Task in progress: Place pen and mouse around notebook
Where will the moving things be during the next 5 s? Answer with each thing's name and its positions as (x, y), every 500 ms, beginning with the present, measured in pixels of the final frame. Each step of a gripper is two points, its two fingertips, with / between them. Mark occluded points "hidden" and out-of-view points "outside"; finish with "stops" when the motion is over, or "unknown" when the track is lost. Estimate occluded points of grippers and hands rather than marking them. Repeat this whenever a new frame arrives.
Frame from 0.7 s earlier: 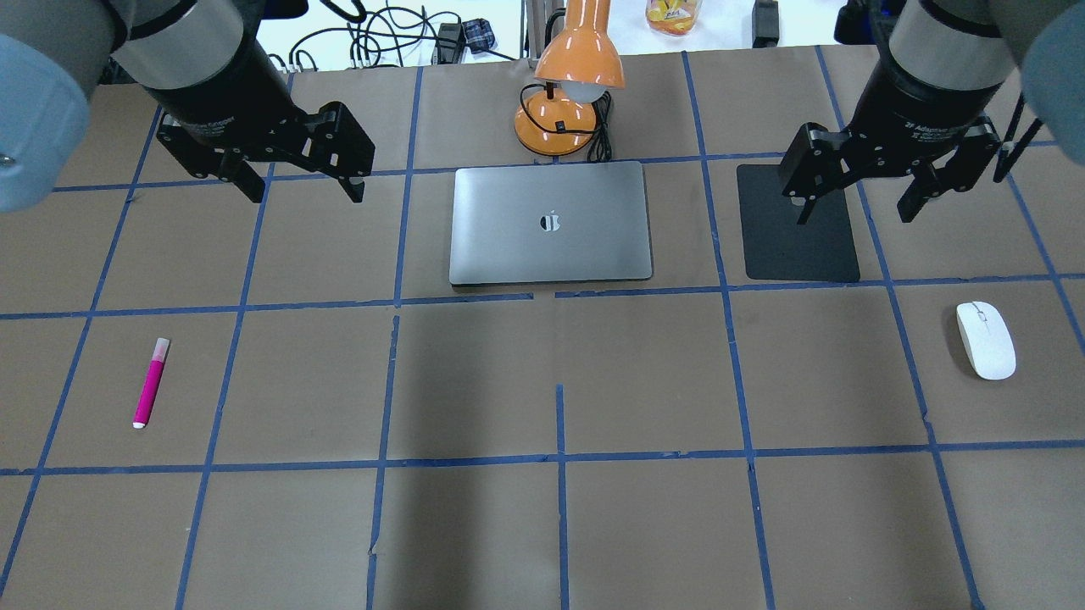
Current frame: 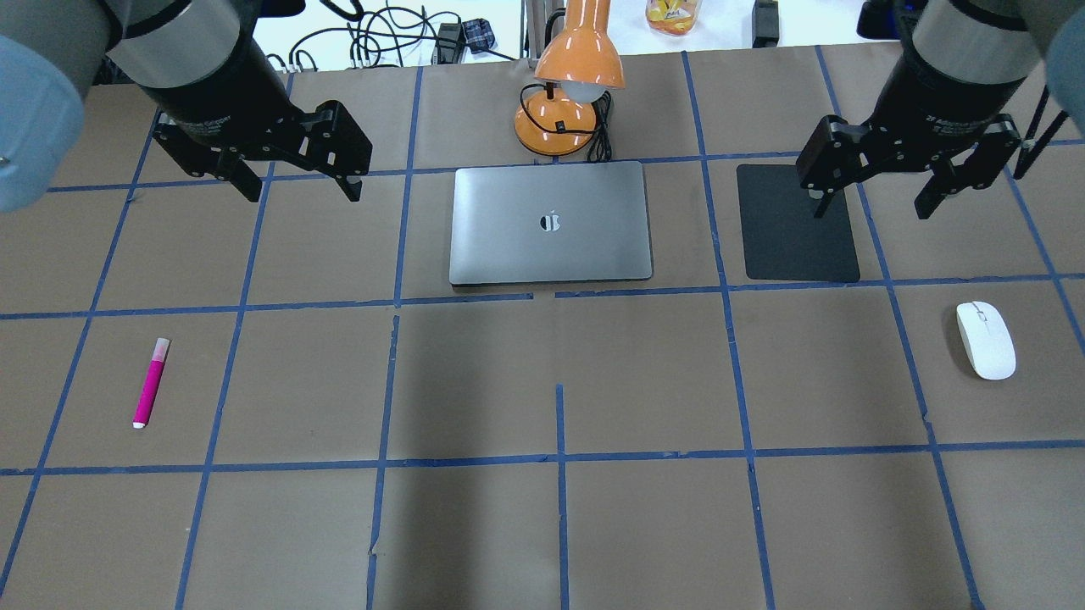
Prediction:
pink pen: (151, 383) (151, 383) (151, 383) (151, 383) (151, 383) (151, 383) (151, 383) (179, 371) (230, 352) (366, 348) (458, 356)
white computer mouse: (985, 339) (985, 339) (985, 339) (985, 339) (985, 339) (985, 339) (985, 339) (985, 339) (985, 339) (978, 324) (936, 283)
robot's left gripper: (264, 195)/(355, 194) (255, 199)/(346, 197) (165, 224)/(256, 224) (110, 299)/(184, 302) (98, 351)/(156, 364) (117, 378)/(170, 385) (142, 386)/(168, 389) (157, 386)/(167, 385) (228, 363)/(239, 357) (365, 357)/(373, 347) (493, 360)/(497, 348)
robot's right gripper: (819, 211)/(915, 213) (925, 217)/(1020, 226) (975, 251)/(1054, 255) (983, 293)/(1054, 295) (968, 306)/(1035, 309) (956, 320)/(1021, 324) (946, 330)/(1010, 334) (949, 332)/(1011, 335) (961, 337)/(1002, 339) (960, 323)/(1003, 324) (913, 275)/(956, 274)

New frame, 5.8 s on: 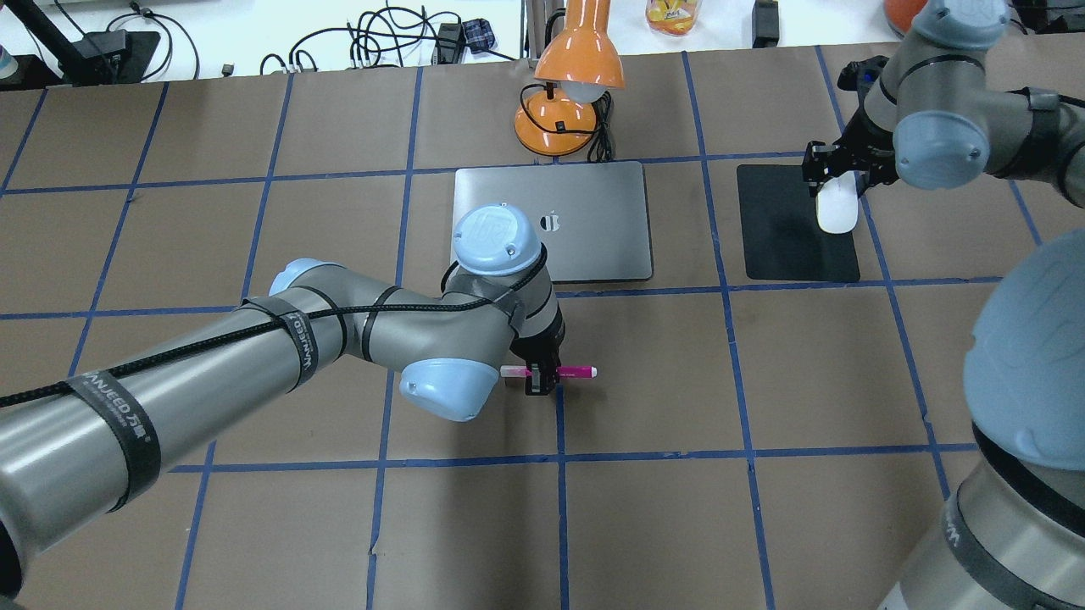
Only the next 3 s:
white computer mouse: (838, 198) (799, 203) (790, 205) stops
robot's left gripper: (553, 379)/(554, 368) (561, 375)/(564, 349) (516, 340)/(557, 291) (389, 271)/(467, 258) (305, 231)/(389, 224) (299, 224)/(385, 211) (284, 221)/(370, 213)
robot's right gripper: (814, 194)/(851, 196) (776, 196)/(812, 200) (767, 196)/(819, 198) (785, 178)/(849, 180) (798, 183)/(881, 189) (796, 226)/(890, 233) (796, 239)/(891, 246)

